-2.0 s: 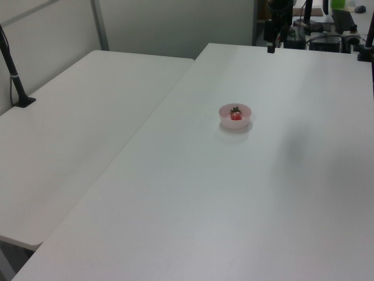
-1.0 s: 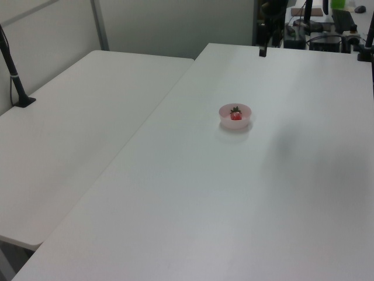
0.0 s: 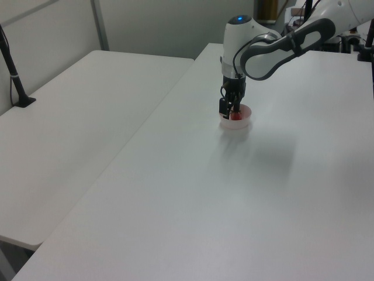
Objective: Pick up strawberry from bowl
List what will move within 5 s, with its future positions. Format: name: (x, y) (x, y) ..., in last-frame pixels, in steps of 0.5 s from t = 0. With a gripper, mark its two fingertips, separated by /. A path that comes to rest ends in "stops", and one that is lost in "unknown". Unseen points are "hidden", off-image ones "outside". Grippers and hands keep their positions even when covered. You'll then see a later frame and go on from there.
gripper: (236, 110)/(226, 120) (237, 113)/(230, 122) (236, 117)/(232, 121) (234, 116)/(232, 118) (232, 109)/(230, 111) (243, 106)/(234, 117) (247, 109)/(238, 122) (241, 101)/(232, 114) (240, 106)/(231, 118) (242, 114)/(235, 125) (239, 120)/(236, 127)

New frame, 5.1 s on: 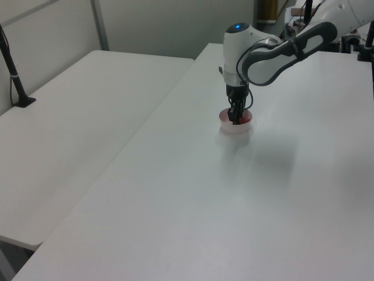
red strawberry: (242, 119) (241, 119) (240, 122) (238, 124) (239, 124) (240, 123) (239, 119) (243, 104) (268, 89) (287, 97) (289, 97)
gripper: (239, 121)/(236, 127) (237, 118)/(234, 123) (238, 101)/(236, 105) (243, 102)/(239, 113) (241, 114)/(240, 126) (243, 119)/(243, 129) (242, 121)/(242, 127) (237, 102)/(237, 108) (277, 87)/(275, 92) (292, 92)/(287, 101) (288, 57)/(279, 68)

